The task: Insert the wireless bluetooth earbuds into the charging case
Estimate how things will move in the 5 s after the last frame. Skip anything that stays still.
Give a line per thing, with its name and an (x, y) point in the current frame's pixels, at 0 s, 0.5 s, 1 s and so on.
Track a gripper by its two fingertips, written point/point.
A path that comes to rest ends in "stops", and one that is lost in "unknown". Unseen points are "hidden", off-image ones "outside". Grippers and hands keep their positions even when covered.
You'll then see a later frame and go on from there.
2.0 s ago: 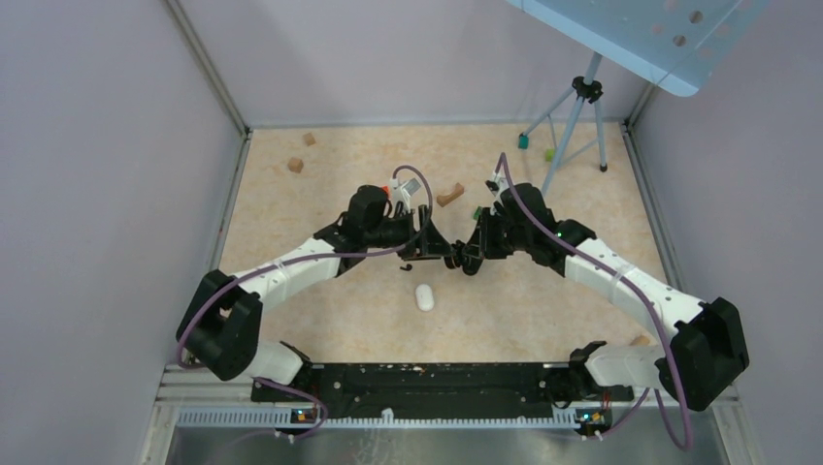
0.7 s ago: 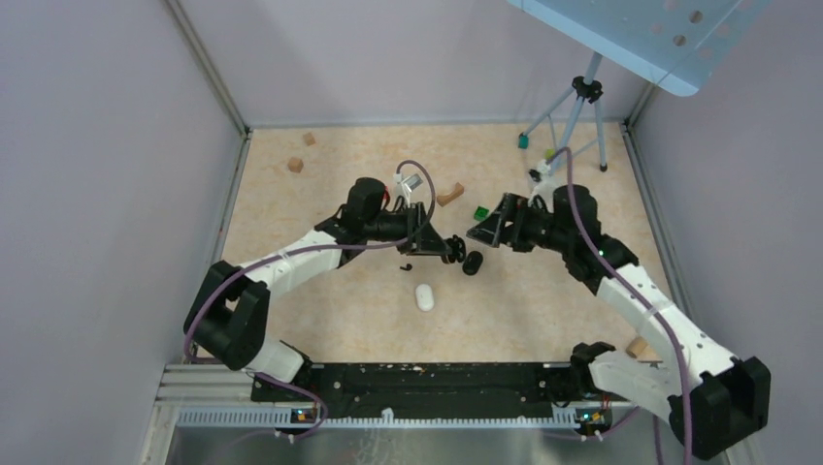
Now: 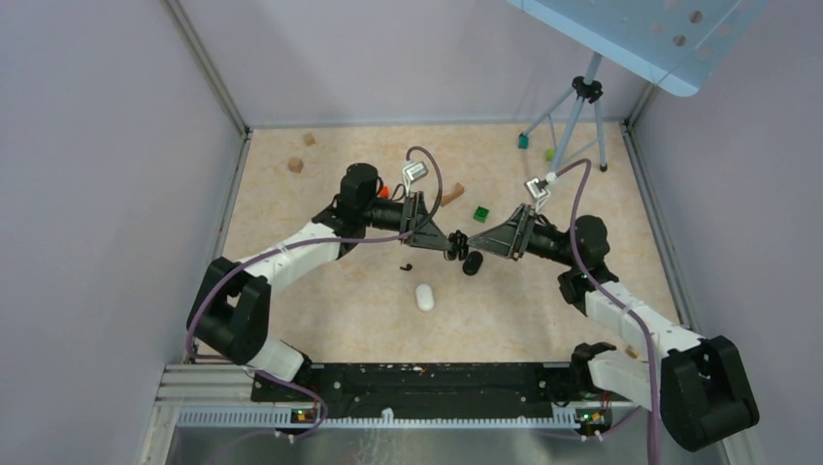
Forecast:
robot's left gripper: (450, 247)/(451, 245) (451, 246)/(452, 243) (450, 246)/(451, 243) (449, 248)/(450, 246) (449, 247)/(450, 245) (449, 247)/(450, 245) (433, 234)/(437, 232) (441, 204)/(452, 212) (458, 219)/(467, 225) (459, 233)/(468, 238) (458, 234)/(467, 238)

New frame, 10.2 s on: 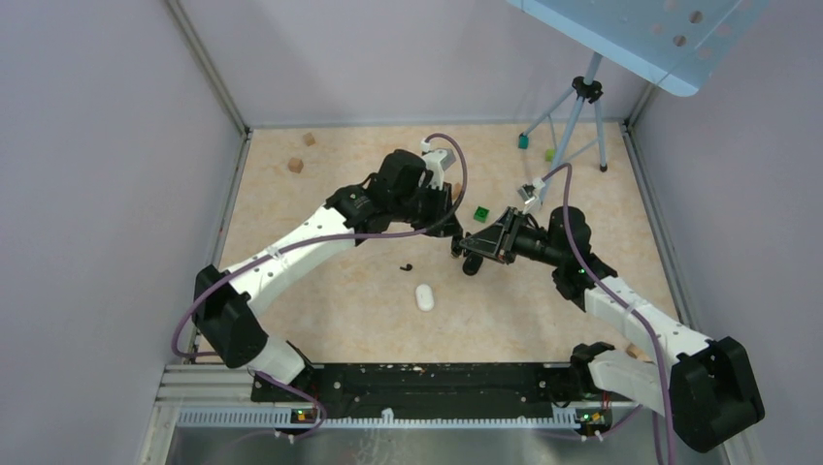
black charging case: (459, 245) (459, 244) (459, 242) (460, 241) (465, 243) (468, 244) (476, 258) (485, 278) (483, 291) stops
black earbud: hidden hidden hidden hidden (465, 235) (435, 293) (419, 324) stops
robot's left gripper: (458, 230)/(461, 231) (458, 229)/(462, 230) (458, 226)/(462, 227) (458, 226)/(462, 227) (463, 228)/(465, 228) (458, 226)/(459, 226) (421, 250)/(426, 251) (396, 304)/(410, 306) (407, 319)/(418, 319) stops
robot's right gripper: (461, 241)/(463, 243) (462, 241)/(464, 242) (463, 238)/(464, 239) (463, 237)/(465, 239) (467, 239)/(469, 242) (468, 243)/(471, 246) (475, 255)/(479, 257) (484, 292)/(487, 293) stops

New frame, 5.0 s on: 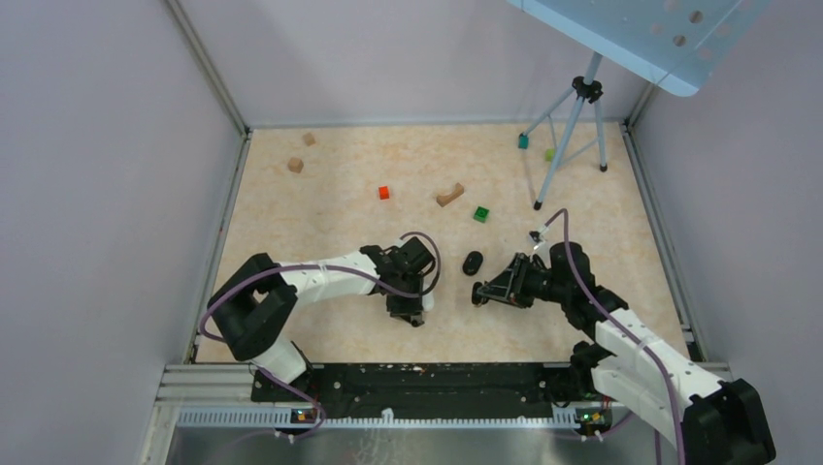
black charging case: (480, 294) (480, 294) (480, 293) (479, 291) (478, 291) (478, 291) (477, 289) (477, 289) (477, 288) (473, 281) (470, 273)
black earbud: (419, 324) (419, 324) (408, 298) (394, 268) (387, 253) (387, 253) (387, 253) (387, 253) (387, 253) hidden hidden
robot's left gripper: (412, 320)/(420, 320) (416, 320)/(419, 320) (402, 290)/(405, 290) (384, 252)/(386, 253) (385, 237)/(398, 242) (373, 248)/(389, 243) (378, 261)/(389, 254) (381, 255)/(388, 251) (381, 254)/(386, 251) (378, 249)/(382, 248) (380, 222)/(384, 221)
robot's right gripper: (479, 291)/(482, 293) (479, 291)/(482, 293) (479, 291)/(482, 293) (479, 288)/(482, 290) (479, 288)/(482, 290) (478, 289)/(481, 291) (477, 287)/(480, 289) (477, 287)/(480, 289) (477, 287)/(480, 289) (477, 286)/(480, 288) (472, 274)/(475, 276)

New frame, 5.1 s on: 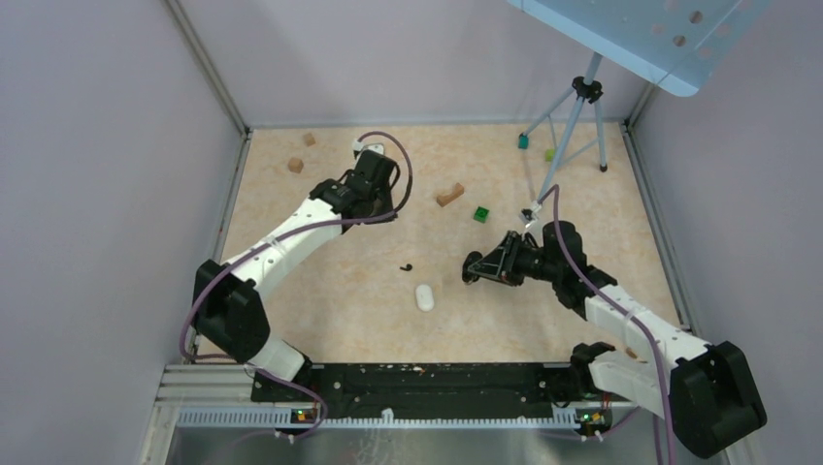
black charging case: (469, 271) (467, 265) (463, 261) (463, 257) (464, 258) (465, 261) (465, 263) (465, 263) (462, 263) (457, 263) (452, 263)
robot's left gripper: (383, 215)/(387, 214) (401, 207)/(405, 208) (423, 214)/(426, 215) (432, 217)/(436, 219) (397, 244)/(401, 246) (396, 230)/(412, 238) (394, 244)/(409, 245) (391, 252)/(402, 252) (395, 249)/(402, 249) (398, 241)/(402, 241) (417, 184)/(421, 186)
robot's right gripper: (470, 269)/(473, 270) (467, 262)/(470, 264) (465, 257)/(467, 259) (463, 251)/(466, 253) (465, 254)/(468, 256) (467, 260)/(469, 263) (467, 260)/(469, 262) (467, 260)/(469, 262) (467, 260)/(470, 263) (466, 261)/(469, 263) (454, 259)/(456, 262)

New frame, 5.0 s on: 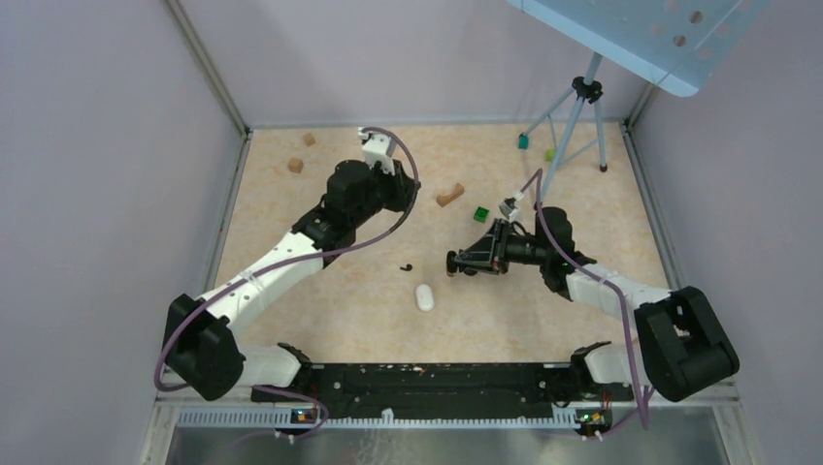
black earbud: hidden (444, 232) (447, 245) (446, 249) (446, 253) (446, 253) (445, 255) (445, 256) hidden hidden hidden
robot's left gripper: (415, 183)/(419, 184) (442, 225)/(444, 229) (447, 240)/(448, 244) (448, 243)/(448, 248) (450, 246)/(449, 251) (450, 247)/(450, 252) (450, 247)/(450, 252) (449, 242)/(449, 258) (444, 220)/(448, 252) (413, 198)/(433, 213) (401, 243)/(418, 253)

